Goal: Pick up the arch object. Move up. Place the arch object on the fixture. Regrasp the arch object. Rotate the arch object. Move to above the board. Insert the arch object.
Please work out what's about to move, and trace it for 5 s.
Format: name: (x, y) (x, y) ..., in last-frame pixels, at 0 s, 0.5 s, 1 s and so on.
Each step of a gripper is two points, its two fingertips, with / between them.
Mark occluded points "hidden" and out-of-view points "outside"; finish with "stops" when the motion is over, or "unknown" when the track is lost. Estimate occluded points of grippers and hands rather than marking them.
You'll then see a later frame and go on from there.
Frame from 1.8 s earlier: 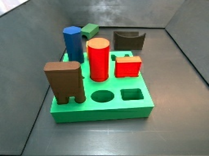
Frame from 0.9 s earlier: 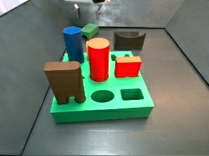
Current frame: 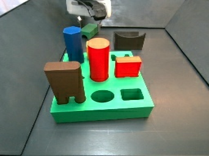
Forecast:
green arch block: (89, 31) (89, 31) (88, 31) (88, 30) (87, 25) (86, 18) (85, 9) (85, 3) hidden (94, 1) (103, 2)
gripper: (98, 31)/(83, 29) (95, 35)/(81, 33) (91, 35)/(84, 34) (90, 34)/(84, 33) (91, 30)/(84, 29) (90, 22)/(83, 21) (90, 13)/(83, 12) (89, 1)/(81, 0) outside (100, 2)/(90, 2) (110, 4)/(99, 5)

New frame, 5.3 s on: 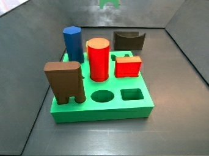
green arch block: (109, 2) (118, 2) (124, 6) (129, 9) (130, 22) (130, 32) (130, 33) stops
gripper: (116, 5)/(105, 5) (124, 4)/(114, 5) (132, 4)/(122, 4) (138, 7)/(128, 7) (136, 25)/(126, 25) (135, 35)/(126, 35) (139, 36)/(122, 36) (144, 25)/(123, 25) (147, 10)/(125, 10) (151, 1)/outside (150, 2)/outside

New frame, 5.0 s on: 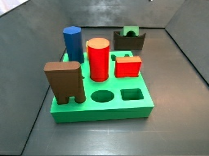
green arch block: (130, 34) (130, 34) (130, 34) (130, 34) (130, 34) (130, 34) (130, 34) (130, 34) (126, 29) (117, 17) (106, 4)
gripper: (150, 2)/outside (148, 1)/outside outside outside outside (143, 4)/(121, 4) (140, 20)/(120, 21) (138, 33)/(119, 33) (132, 33)/(123, 33) (123, 18)/(114, 18) (112, 1)/(102, 1)

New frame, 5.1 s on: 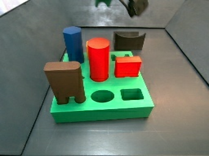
green arch block: (104, 1) (100, 0) (97, 0) (96, 2) (93, 3) (92, 3) stops

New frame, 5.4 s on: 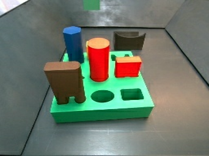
green arch block: (91, 3) (90, 10) (91, 22) (92, 32) (92, 35) stops
gripper: outside (86, 3)/(97, 3) (87, 18)/(97, 19) (88, 32)/(97, 32) (89, 33)/(98, 33) (83, 26)/(104, 26) (82, 16)/(103, 16) (82, 18)/(102, 15) (84, 19)/(100, 14) (87, 19)/(98, 13) (90, 20)/(94, 13)

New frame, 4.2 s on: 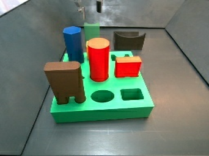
green arch block: (92, 36) (92, 36) (92, 36) (92, 36) (92, 36) (92, 36) (92, 36) (92, 36) (92, 36) (91, 30) (89, 19)
gripper: (85, 19)/(99, 13) (88, 20)/(96, 13) (92, 20)/(93, 13) (96, 19)/(89, 13) (99, 19)/(86, 13) (102, 18)/(84, 14) (103, 17)/(82, 15) (102, 18)/(81, 18) (102, 31)/(82, 30) (97, 34)/(89, 34) (95, 22)/(86, 22)

